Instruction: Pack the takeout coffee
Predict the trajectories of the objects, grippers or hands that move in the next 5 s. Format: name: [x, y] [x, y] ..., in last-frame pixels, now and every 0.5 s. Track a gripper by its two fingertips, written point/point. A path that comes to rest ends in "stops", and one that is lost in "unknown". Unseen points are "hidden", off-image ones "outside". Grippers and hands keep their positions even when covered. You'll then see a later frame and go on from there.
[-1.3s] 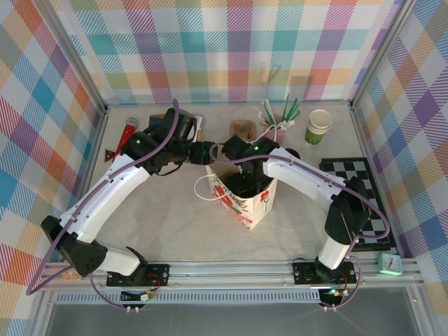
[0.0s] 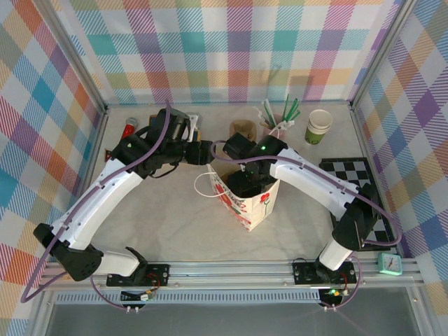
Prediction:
robot's left gripper: [194, 148]/[212, 151] [193, 148]/[211, 150] [193, 148]/[211, 150] [192, 147]/[211, 150] [192, 147]/[210, 150] [191, 147]/[209, 149] [190, 146]/[209, 149] [187, 144]/[206, 147] [181, 145]/[200, 148] [175, 152]/[194, 156] [168, 158]/[188, 162]
robot's right gripper: [238, 190]/[263, 180] [238, 188]/[264, 178] [238, 187]/[264, 176] [237, 185]/[263, 173] [239, 183]/[265, 171] [239, 180]/[266, 168] [241, 178]/[268, 165] [243, 174]/[271, 162] [250, 170]/[279, 159] [261, 165]/[290, 154] [275, 150]/[306, 144]

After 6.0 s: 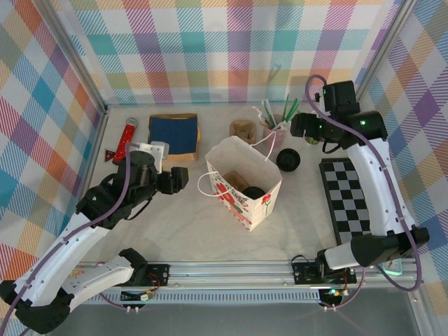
white wrapped straw: [281, 128] [281, 128] [281, 128] [281, 128] [281, 128] [281, 128] [281, 128] [283, 126] [285, 124] [288, 121] [290, 118]
robot's left gripper: [165, 167]/[184, 170] [165, 168]/[185, 170] [167, 168]/[186, 170] [166, 168]/[186, 170] [166, 168]/[185, 170] [166, 169]/[185, 170] [166, 168]/[185, 170] [164, 167]/[184, 168] [164, 163]/[183, 164] [161, 154]/[181, 153] [162, 150]/[182, 149]
robot's right gripper: [298, 127]/[322, 130] [301, 121]/[315, 124] [292, 118]/[305, 120] [288, 119]/[299, 121] [288, 121]/[296, 123] [289, 120]/[293, 121] [290, 120]/[291, 121] [294, 117]/[294, 117] [295, 121]/[296, 121] [301, 117]/[301, 117] [301, 118]/[301, 118]

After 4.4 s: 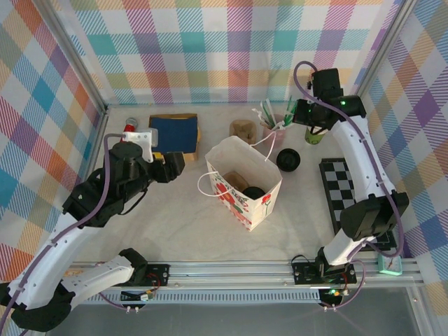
white wrapped straw: [287, 122] [290, 118] [293, 115] [294, 111] [289, 107] [283, 104] [265, 117] [252, 133] [251, 142] [251, 149] [249, 158]
robot's right gripper: [301, 116]/[301, 116] [300, 119]/[300, 119] [301, 116]/[301, 116] [301, 114]/[301, 114] [301, 113]/[301, 113] [292, 112]/[292, 112] [278, 122]/[278, 122] [269, 136]/[270, 136] [268, 145]/[268, 145] [266, 151]/[266, 151] [263, 159]/[263, 159]

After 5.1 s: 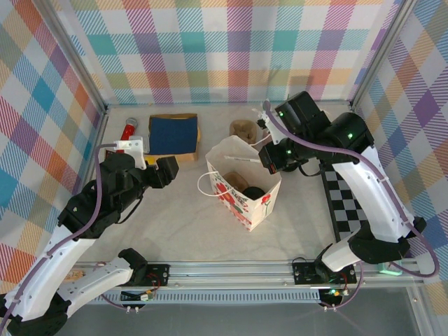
white wrapped straw: [249, 160] [244, 160] [241, 160] [238, 160] [235, 161] [234, 163] [233, 163] [232, 165] [231, 166] stops
robot's left gripper: [154, 158]/[173, 157] [153, 158]/[173, 157] [154, 160]/[174, 159] [155, 161]/[175, 161] [158, 162]/[177, 161] [161, 162]/[180, 161] [162, 160]/[181, 160] [162, 161]/[181, 161] stops
robot's right gripper: [263, 159]/[263, 159] [254, 157]/[254, 157] [247, 153]/[247, 152] [244, 151]/[244, 151] [240, 151]/[240, 151] [237, 152]/[237, 152] [235, 153]/[235, 153] [233, 156]/[233, 156] [230, 157]/[230, 157] [224, 159]/[232, 154] [223, 155]/[236, 147]

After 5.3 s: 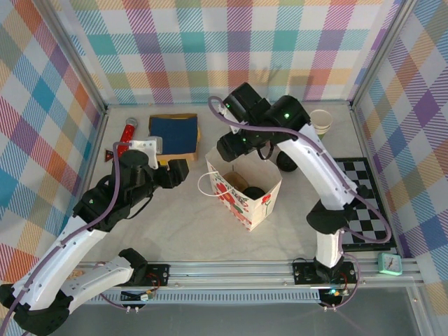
robot's left gripper: [166, 162]/[184, 161] [168, 156]/[187, 156] [176, 143]/[196, 142] [171, 127]/[191, 125] [168, 116]/[186, 112] [179, 117]/[195, 114] [182, 121]/[196, 118] [185, 127]/[196, 126] [188, 135]/[197, 134] stops
robot's right gripper: [225, 152]/[242, 142] [231, 152]/[249, 141] [248, 154]/[270, 142] [262, 158]/[287, 146] [277, 164]/[303, 155] [286, 167]/[312, 160] [295, 168]/[321, 166] [300, 168]/[323, 171] [297, 170]/[320, 174] stops

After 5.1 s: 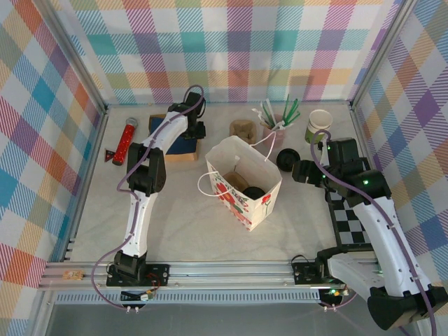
robot's left gripper: [191, 137]/[197, 136] [191, 136]/[196, 136] [192, 136]/[197, 136] [192, 136]/[197, 136] [193, 137]/[196, 137] [193, 136]/[195, 136] [192, 132]/[193, 132] [191, 127]/[192, 127] [195, 125]/[196, 125] [192, 117]/[193, 117] [181, 127]/[194, 127]

